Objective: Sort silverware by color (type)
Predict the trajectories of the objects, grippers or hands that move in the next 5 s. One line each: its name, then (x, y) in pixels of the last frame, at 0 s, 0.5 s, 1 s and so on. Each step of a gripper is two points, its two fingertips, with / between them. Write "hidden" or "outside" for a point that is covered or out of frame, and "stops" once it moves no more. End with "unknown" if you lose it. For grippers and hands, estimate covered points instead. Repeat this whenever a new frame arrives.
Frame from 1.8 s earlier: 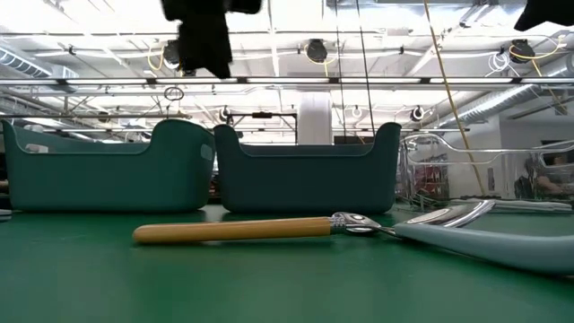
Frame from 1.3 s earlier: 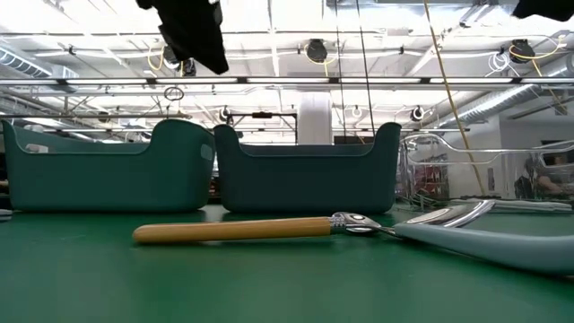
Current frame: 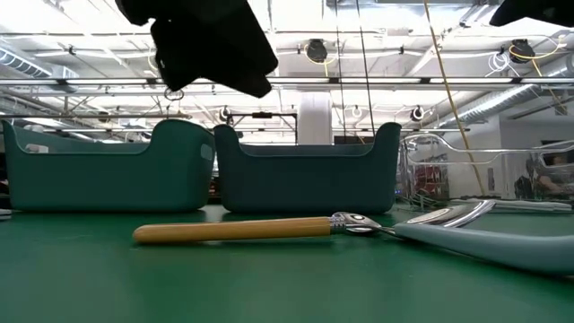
wooden-handled spoon: (312, 225) (312, 225) (312, 225) (312, 225) (312, 225) (312, 225) (312, 225) (312, 226) (313, 227) (308, 224) (295, 208)
robot's left gripper: (268, 88)/(272, 64) (289, 145)/(295, 115) (305, 163)/(319, 128) (304, 163)/(316, 129) (304, 161)/(316, 135) (305, 161)/(313, 138) (295, 207)/(305, 201) (309, 217)/(320, 215) (316, 242)/(322, 244) (319, 240)/(325, 241) (300, 227)/(305, 225)
robot's right gripper: outside/(497, 21) outside/(477, 22) outside/(470, 21) outside/(466, 8) outside/(475, 17) outside/(499, 5) outside/(511, 11) outside/(499, 16) outside outside/(542, 10) outside/(543, 19)

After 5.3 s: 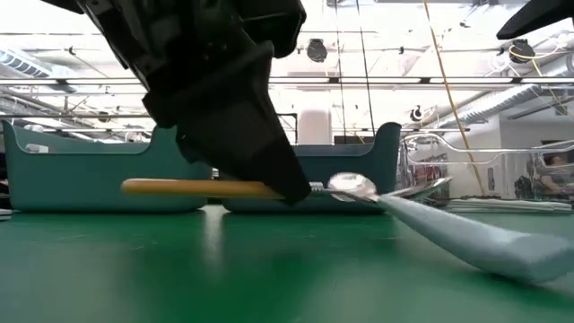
wooden-handled spoon: (285, 189) (290, 190) (314, 147) (299, 127) (338, 56) (304, 105) (299, 153) hidden hidden hidden hidden
blue-handled spoon: (456, 231) (407, 221) (407, 205) (417, 245) (421, 247) stops
robot's left gripper: (301, 196)/(306, 192) (298, 205)/(304, 203) (323, 160)/(328, 158) (317, 128)/(322, 127) (340, 61)/(344, 57) (304, 108)/(305, 106) (304, 157)/(306, 156) (306, 169)/(311, 168) (320, 113)/(330, 107) (324, 69)/(337, 56) (302, 70)/(310, 55)
robot's right gripper: outside/(512, 32) (447, 17)/(483, 86) (486, 51)/(519, 115) outside/(550, 35) outside/(540, 22) outside/(513, 12) outside/(487, 24) (488, 7)/(494, 31) (492, 8)/(499, 32) outside/(530, 29) outside/(554, 7)

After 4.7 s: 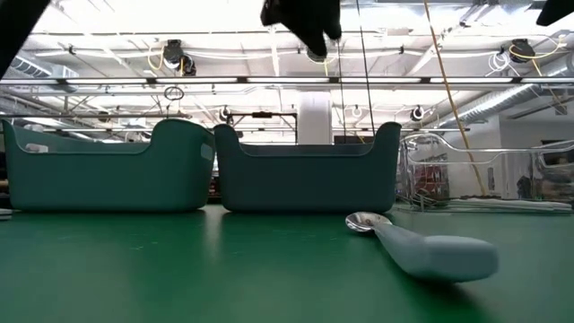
white-handled spoon: (3, 215) (3, 215) (3, 215) (3, 215) (3, 215) (3, 215) (3, 215) hidden (115, 138) (202, 75) (268, 27)
robot's left gripper: (324, 55)/(337, 40) (279, 84)/(283, 69) (190, 83)/(184, 66) (55, 68)/(24, 52) outside outside outside outside (56, 184)/(49, 184) (234, 49)/(233, 47) (305, 5)/(306, 3)
robot's right gripper: outside/(542, 22) outside outside outside/(494, 24) outside/(501, 2) outside outside outside/(485, 3) outside/(484, 1) outside outside

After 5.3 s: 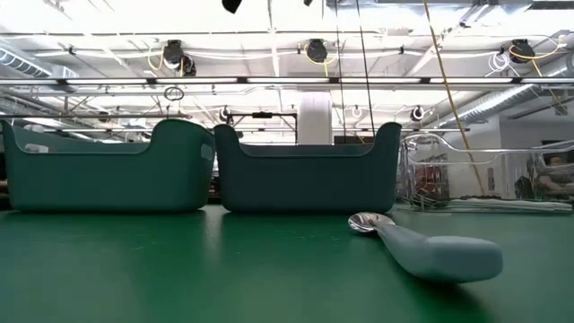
white-handled spoon: hidden hidden hidden hidden hidden hidden hidden hidden (498, 98) (498, 145) (491, 187)
robot's left gripper: outside outside outside outside outside outside (248, 29)/(264, 17) (243, 68)/(269, 50) (220, 98)/(289, 56) (233, 84)/(304, 31) (218, 74)/(293, 12)
robot's right gripper: outside outside outside/(342, 8) outside/(327, 4) outside outside (445, 24)/(446, 27) (491, 56)/(491, 57) (532, 102)/(532, 103) (525, 138)/(524, 138) (520, 156)/(516, 153)

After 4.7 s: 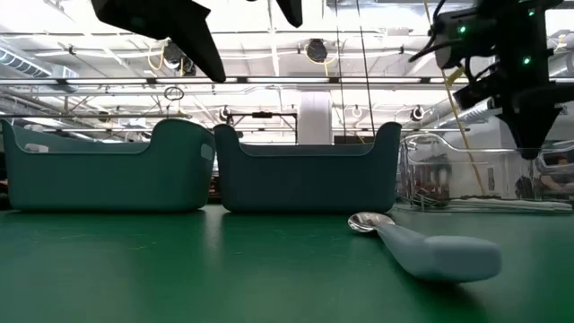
blue-handled spoon: (425, 248) (425, 248) (425, 248) (425, 248) (433, 252) (395, 241) (374, 175) (368, 59) (312, 9) (219, 33) (149, 66)
white-handled spoon: (498, 163) (487, 203) stops
robot's left gripper: (223, 79)/(296, 21) (224, 63)/outside (292, 55)/outside (349, 145)/(481, 41) (402, 197)/(504, 155) (383, 249)/(401, 252) (383, 178)/(388, 178) (391, 81)/(397, 76) (298, 17)/(298, 14) (226, 36)/(227, 34) (151, 80)/(152, 78)
robot's right gripper: (529, 153)/(527, 151) (515, 138)/(513, 136) (486, 76)/(489, 84) (476, 75)/(477, 81) (472, 75)/(474, 81) (467, 74)/(470, 80) (466, 73)/(470, 80) (471, 61)/(474, 71) (464, 31)/(465, 45) (446, 17)/(448, 33) (432, 21)/(437, 36)

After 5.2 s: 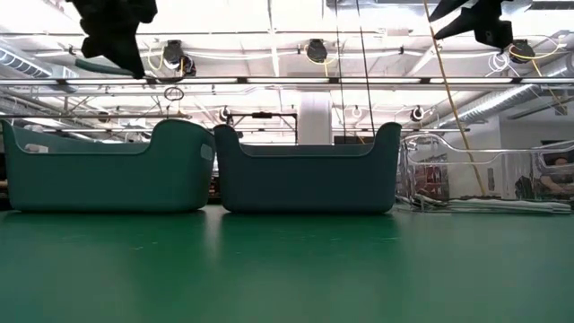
blue-handled spoon: (131, 73) (127, 112) (118, 142) hidden hidden hidden hidden hidden hidden hidden hidden
robot's left gripper: (144, 78)/(145, 77) (138, 116)/(139, 115) (129, 142)/(129, 142) (121, 163)/(121, 162) (111, 194)/(112, 195) (112, 186)/(117, 188) (149, 134)/(155, 133) (196, 54)/(197, 52) outside outside (224, 30)/(224, 30)
robot's right gripper: (431, 20)/(435, 35) (432, 21)/(436, 36) (432, 21)/(436, 36) (433, 21)/(435, 35) (433, 21)/(435, 36) (433, 21)/(435, 35) (433, 21)/(434, 35) (420, 6)/(419, 15) outside outside outside

